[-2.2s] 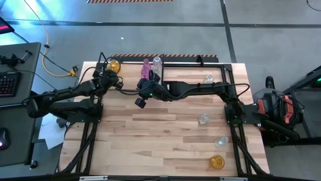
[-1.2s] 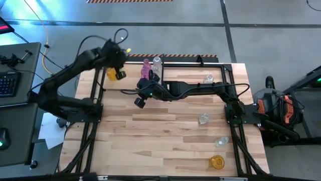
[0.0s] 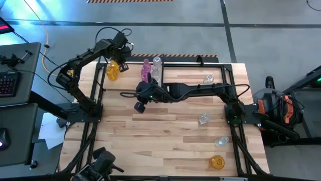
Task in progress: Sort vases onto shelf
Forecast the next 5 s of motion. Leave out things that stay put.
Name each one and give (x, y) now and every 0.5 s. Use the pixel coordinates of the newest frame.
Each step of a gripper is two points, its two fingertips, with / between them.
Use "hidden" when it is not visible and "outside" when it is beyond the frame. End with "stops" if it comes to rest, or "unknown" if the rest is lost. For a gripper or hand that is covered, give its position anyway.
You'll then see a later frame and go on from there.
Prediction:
robot's left gripper: (124, 62)/(124, 62) (123, 66)/(123, 66) (120, 65)/(120, 65) (119, 65)/(119, 65) (121, 62)/(121, 62) (121, 62)/(121, 62) (112, 69)/(112, 69) (113, 69)/(113, 69) (111, 73)/(111, 73) stops
robot's right gripper: (134, 95)/(136, 93) (134, 96)/(135, 94) (133, 97)/(135, 95) (133, 98)/(135, 95) (133, 98)/(135, 96) (144, 97)/(145, 95) (175, 118)/(176, 115) (186, 134)/(189, 132) (196, 116)/(198, 115) (196, 125)/(199, 124) (203, 159)/(206, 159)

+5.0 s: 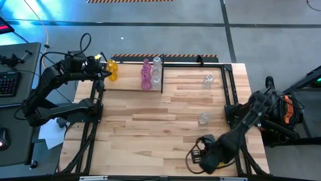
round amber glass vase: (217, 162) hidden hidden hidden hidden hidden hidden (153, 116) (149, 114) stops
robot's left gripper: (112, 73)/(112, 73) (114, 73)/(114, 73) (114, 73)/(114, 73) (113, 74)/(113, 74) (113, 74)/(113, 74) (113, 74)/(113, 74) (113, 74)/(113, 74) (110, 82)/(110, 82) (121, 100)/(121, 100) (135, 111)/(135, 111) (142, 119)/(142, 119)
robot's right gripper: (203, 159)/(206, 158) (216, 169)/(219, 168) (210, 169)/(215, 168) (212, 164)/(220, 162) (211, 166)/(218, 164) (209, 166)/(212, 165) (178, 147)/(179, 146) (154, 116)/(155, 115) (151, 116)/(151, 116) (150, 114)/(150, 114) (149, 113)/(150, 113)

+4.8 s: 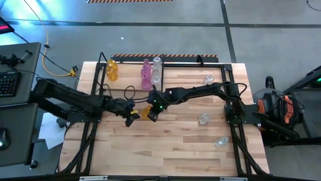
round amber glass vase: (147, 114) (147, 114) (147, 114) (148, 114) (148, 115) (148, 116) (147, 114) (146, 116) (148, 114) (154, 112) (157, 110)
robot's left gripper: (140, 117)/(140, 117) (144, 120)/(144, 120) (146, 118)/(146, 118) (145, 118)/(145, 119) (145, 119)/(145, 120) (144, 121)/(144, 122) (142, 120)/(142, 120) (144, 121)/(144, 121) (146, 117)/(146, 118) (152, 120)/(152, 121) (153, 118)/(153, 119)
robot's right gripper: (149, 113)/(150, 112) (149, 115)/(150, 114) (150, 116)/(150, 115) (151, 116)/(151, 115) (150, 119)/(151, 117) (149, 120)/(150, 117) (147, 118)/(149, 115) (151, 118)/(153, 116) (148, 117)/(150, 114) (153, 117)/(156, 115) (157, 113)/(159, 110)

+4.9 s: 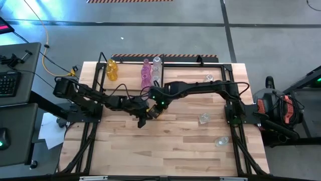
round amber glass vase: (157, 111) (156, 109) (156, 109) (156, 109) (156, 109) (154, 109) (149, 109) (144, 109) (133, 101) (121, 91) (112, 84)
robot's left gripper: (153, 118)/(153, 119) (152, 119)/(152, 119) (147, 113)/(147, 114) (152, 106)/(149, 112) (155, 107)/(151, 114) (157, 108)/(154, 115) (153, 109)/(151, 114) (145, 111)/(145, 112) (128, 100)/(128, 101) (117, 88)/(118, 89) (111, 82)/(112, 83)
robot's right gripper: (155, 112)/(157, 110) (157, 115)/(159, 112) (165, 115)/(167, 112) (179, 118)/(182, 115) (182, 131)/(185, 128) (184, 140)/(188, 138) (184, 140)/(188, 138) (186, 138)/(190, 136) (185, 137)/(189, 135) (185, 137)/(188, 135) (183, 138)/(187, 136)

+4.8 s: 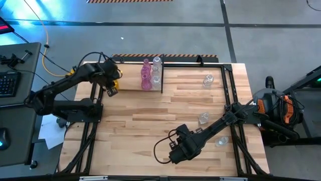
robot's left gripper: (113, 84)/(114, 85) (110, 81)/(110, 82) (109, 80)/(110, 82) (108, 79)/(110, 82) (107, 78)/(109, 80) (107, 77)/(109, 80) (105, 71)/(107, 74) (109, 74)/(110, 76) (100, 80)/(101, 83) stops
robot's right gripper: (183, 138)/(187, 136) (183, 138)/(187, 136) (183, 137)/(187, 135) (183, 138)/(187, 136) (183, 138)/(187, 136) (182, 138)/(186, 136) (179, 136)/(183, 134) (171, 114)/(173, 110) (178, 74)/(181, 72) (191, 66)/(194, 65) (199, 73)/(203, 72)

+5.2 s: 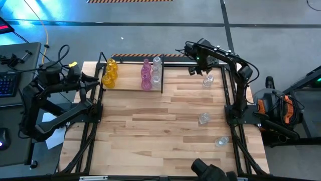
clear glass vase: (208, 80) (208, 80) (209, 81) (210, 81) (210, 81) (210, 81) (210, 81) (209, 82) (206, 87) (198, 99) (181, 109)
robot's right gripper: (203, 75)/(207, 74) (206, 77)/(210, 76) (206, 80)/(209, 80) (205, 81)/(208, 81) (205, 80)/(209, 79) (208, 76)/(212, 76) (208, 78)/(211, 77) (206, 80)/(209, 80) (201, 87)/(202, 87) (195, 103)/(196, 102) (165, 113)/(165, 113)

